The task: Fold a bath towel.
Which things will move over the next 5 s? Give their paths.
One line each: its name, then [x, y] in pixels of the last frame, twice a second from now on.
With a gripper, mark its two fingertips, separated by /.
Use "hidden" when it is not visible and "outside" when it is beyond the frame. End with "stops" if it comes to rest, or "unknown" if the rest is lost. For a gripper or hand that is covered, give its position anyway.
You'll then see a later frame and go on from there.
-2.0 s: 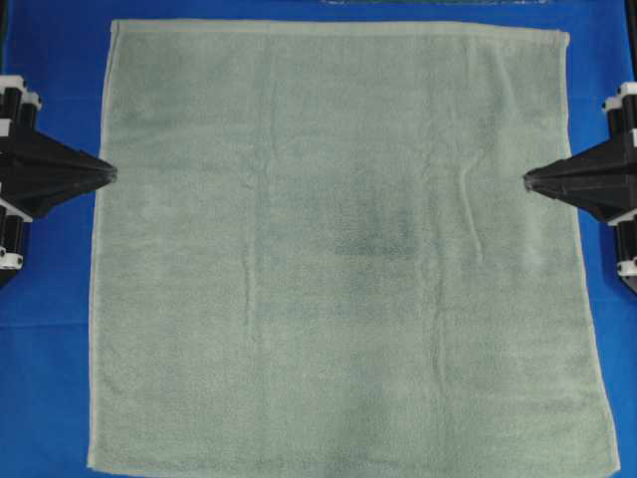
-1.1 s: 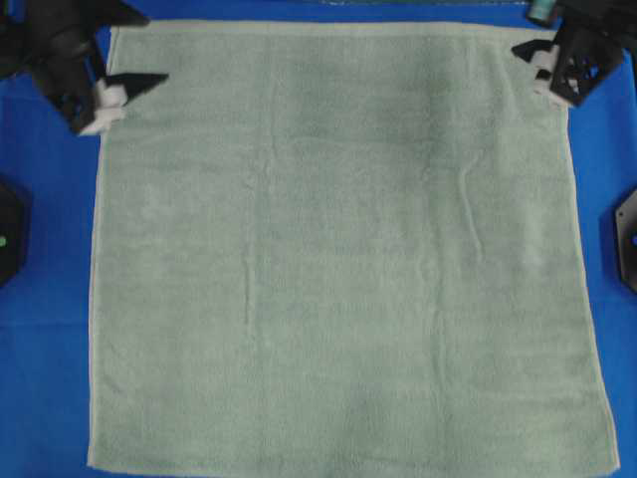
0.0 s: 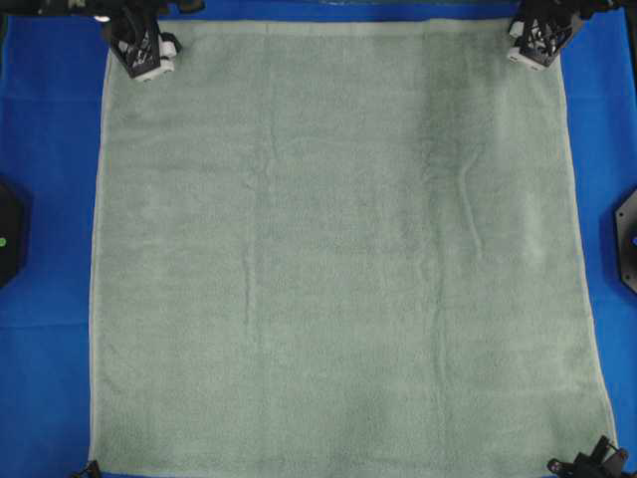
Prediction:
pale green bath towel: [343, 252] [343, 250] [343, 247] [345, 286] [343, 325] [340, 354] stops
robot's left gripper: [174, 16]/[188, 59] [174, 51]/[176, 59] [179, 6]/[180, 16] [163, 135]/[165, 144] [143, 332]/[143, 341] outside [136, 460]/[135, 470] [155, 444]/outside [167, 348]/[165, 405] [144, 261]/[151, 313] [148, 239]/[156, 286]
robot's right gripper: [524, 36]/outside [529, 39]/[537, 21] [550, 20]/outside [561, 138]/[573, 119] [569, 327]/[576, 306] outside/[585, 454] outside/[585, 471] outside/[603, 460] [557, 391]/[577, 337] [556, 293]/[578, 243] [542, 259]/[565, 218]

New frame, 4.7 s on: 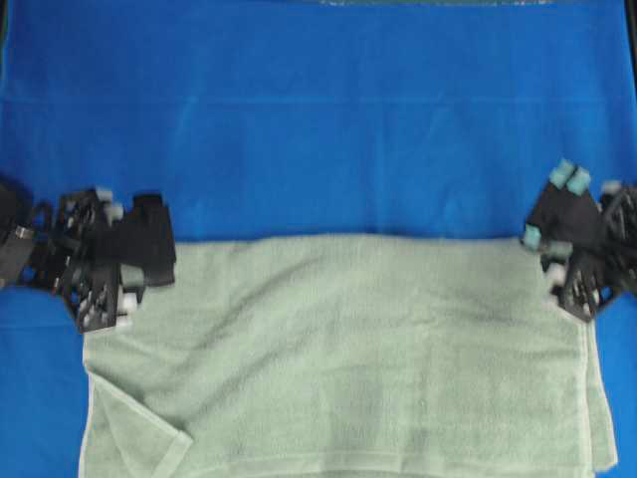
pale green bath towel: [338, 361] [340, 354] [341, 347] [347, 315] [359, 249] [376, 238] [477, 294] [387, 277] [350, 263] [333, 253] [317, 243]
robot's left gripper: [143, 242]/[150, 291] [153, 252]/[157, 279] [161, 255]/[164, 269] [124, 264]/[125, 284] [167, 389]/[164, 414] [221, 464]/outside outside [207, 398]/[209, 418] [119, 281]/[124, 295] [113, 272]/[120, 289] [90, 237]/[112, 294]
robot's right gripper: [551, 268]/[575, 222] [543, 255]/[557, 229] [535, 243]/[548, 224] [557, 184]/[570, 158] [572, 29]/[598, 5] outside outside [542, 49]/[565, 27] [443, 11]/outside [417, 9]/outside [477, 58]/[519, 8]

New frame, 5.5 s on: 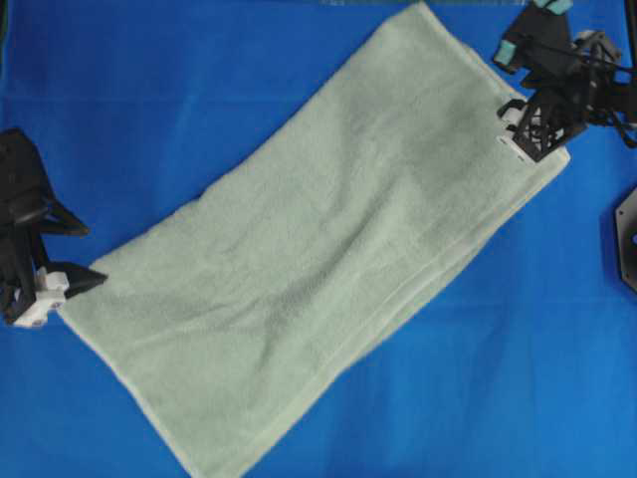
pale green bath towel: [317, 243] [317, 243] [317, 243] [329, 243] [318, 248] [283, 271] [271, 282] stops
robot's left gripper: [93, 229]/[115, 285] [100, 234]/[122, 290] [100, 234]/[122, 291] [101, 235]/[122, 291] [103, 237]/[124, 294] [112, 243]/[133, 300] [112, 244]/[133, 301] [113, 243]/[132, 301] [147, 309]/[112, 370] [187, 379]/[141, 430] [211, 366]/[173, 412]
robot's right gripper: [508, 117]/[545, 69] [508, 120]/[543, 78] [516, 119]/[533, 101] [552, 113]/[574, 96] [466, 167]/[483, 146] [342, 262]/[355, 237] [321, 296]/[333, 271] [314, 308]/[341, 252] [352, 267]/[380, 208] [367, 240]/[397, 183] [374, 233]/[405, 178]

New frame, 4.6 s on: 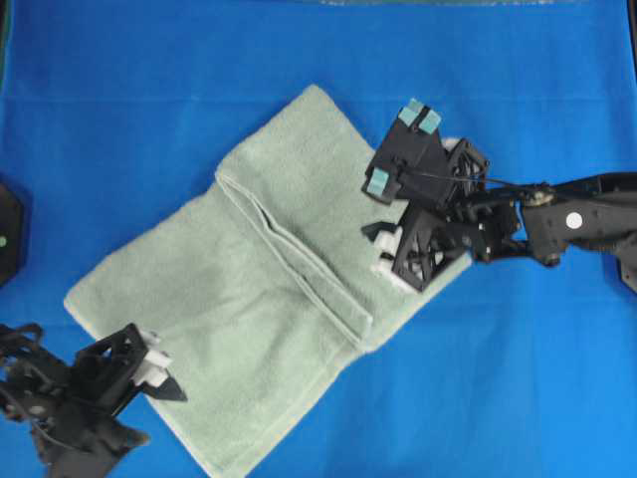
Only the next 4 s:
pale green bath towel: [270, 282] [270, 280] [284, 267] [305, 246] [326, 225] [341, 217] [340, 223] stops
robot's left gripper: [196, 392]/[151, 441] [214, 357]/[181, 400] [206, 370]/[198, 382] [211, 330]/[201, 341] [321, 234]/[310, 243] [418, 192]/[406, 201] [450, 163]/[425, 227] [392, 134]/[385, 206] [271, 150]/[268, 234]
robot's right gripper: [369, 237]/[399, 181] [378, 234]/[408, 179] [392, 239]/[422, 184] [423, 234]/[453, 179] [466, 230]/[495, 175] [491, 225]/[520, 170] [493, 223]/[522, 168] [492, 211]/[522, 154] [490, 193]/[516, 128]

